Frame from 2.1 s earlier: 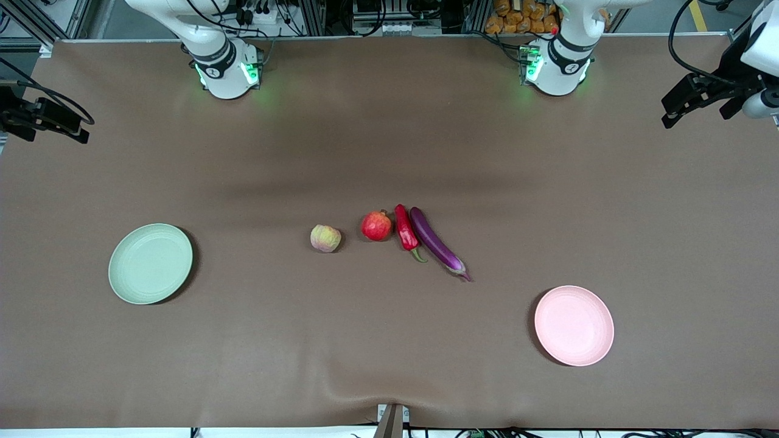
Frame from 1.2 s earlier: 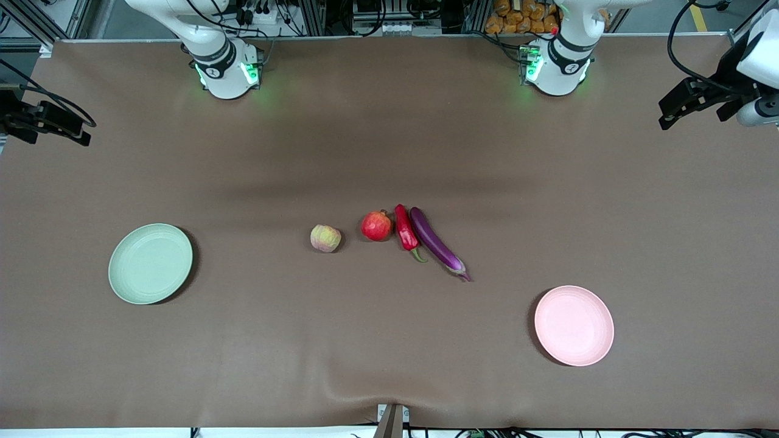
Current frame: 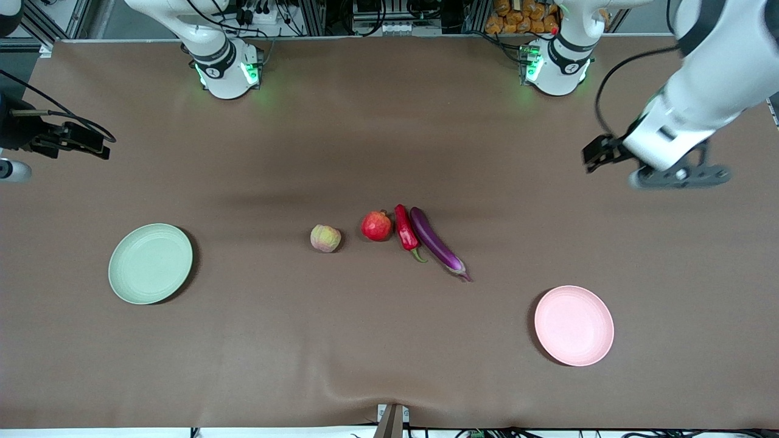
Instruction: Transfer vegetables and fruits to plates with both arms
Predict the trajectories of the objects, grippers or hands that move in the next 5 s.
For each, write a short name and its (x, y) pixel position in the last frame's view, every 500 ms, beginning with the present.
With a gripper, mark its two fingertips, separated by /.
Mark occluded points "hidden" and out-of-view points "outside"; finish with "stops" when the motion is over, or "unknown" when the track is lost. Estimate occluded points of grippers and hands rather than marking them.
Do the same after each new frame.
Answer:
purple eggplant: (438, 243) (438, 243) (438, 243) (438, 243) (455, 248) (481, 256) (521, 268) (567, 283) (592, 293) (593, 299) (595, 303)
robot's left gripper: (588, 171)/(636, 169) (509, 204)/(549, 195) (457, 221)/(491, 206) (428, 244)/(453, 224) (428, 250)/(443, 236) (456, 255)/(467, 249) (551, 274)/(565, 269) (586, 286)/(600, 283) (586, 294)/(600, 291) (582, 299)/(595, 297) (582, 304)/(601, 301)
robot's right gripper: (61, 154)/(108, 155) (94, 178)/(136, 177) (149, 225)/(184, 224) (180, 227)/(216, 223) (196, 231)/(231, 228) (232, 229)/(267, 225) (242, 229)/(277, 226) (274, 232)/(308, 233) (298, 234)/(330, 239) (313, 230)/(343, 238) (310, 235)/(335, 242)

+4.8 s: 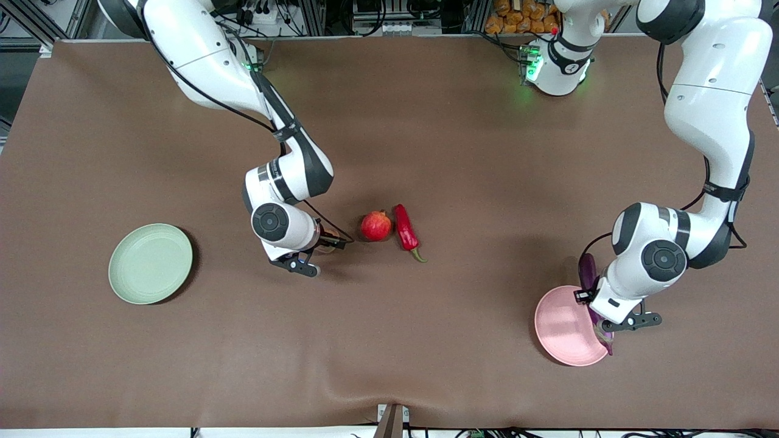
pale yellow-pink peach: (325, 241) (323, 241) (253, 247) (185, 251) (152, 257) (153, 260) hidden (157, 263) stops
red chili pepper: (408, 232) (408, 232) (408, 232) (408, 232) (408, 232) hidden (544, 265) (577, 275) (592, 302) (588, 311) (578, 322)
robot's left gripper: (585, 302)/(598, 300) (573, 307)/(604, 301) (481, 266)/(513, 250) (405, 234)/(434, 219) (396, 236)/(420, 222) (412, 245)/(422, 239) (489, 263)/(503, 258) (569, 284)/(584, 282) (584, 308)/(599, 306) (579, 316)/(593, 315) (576, 325)/(593, 323)
robot's right gripper: (308, 233)/(338, 242) (309, 235)/(334, 243) (256, 247)/(282, 253) (166, 250)/(192, 249) (139, 262)/(162, 251) (147, 269)/(173, 255) (202, 256)/(232, 251) (277, 241)/(310, 246) (337, 229)/(366, 242) (353, 223)/(380, 238) (368, 219)/(395, 232)

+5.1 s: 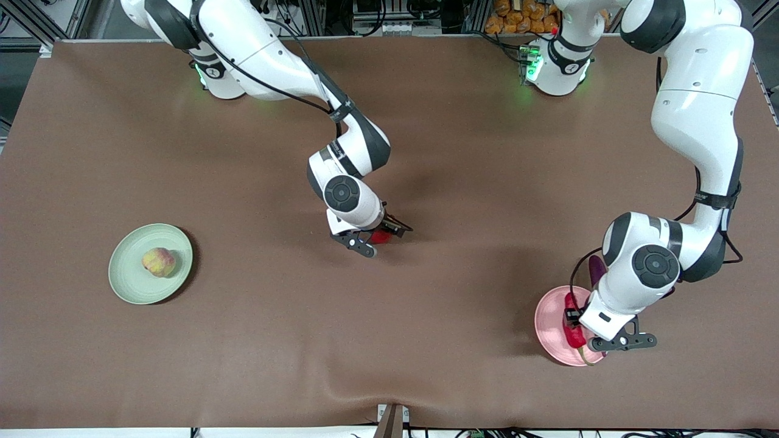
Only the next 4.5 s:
red pomegranate: (377, 230) (360, 243) (273, 250) (182, 257) (121, 258) (127, 263) stops
robot's left gripper: (573, 327)/(597, 325) (584, 324)/(625, 320) (615, 256)/(659, 247) (640, 191)/(690, 183) (650, 170)/(701, 162) (662, 163)/(714, 155) (669, 162)/(721, 153) (672, 155)/(725, 146) stops
robot's right gripper: (371, 218)/(396, 230) (356, 229)/(379, 242) (260, 248)/(287, 258) (163, 258)/(189, 257) (111, 257)/(136, 246) (111, 266)/(137, 251) (109, 262)/(138, 249) (127, 227)/(165, 222) (89, 187)/(133, 184) (49, 149)/(96, 150)

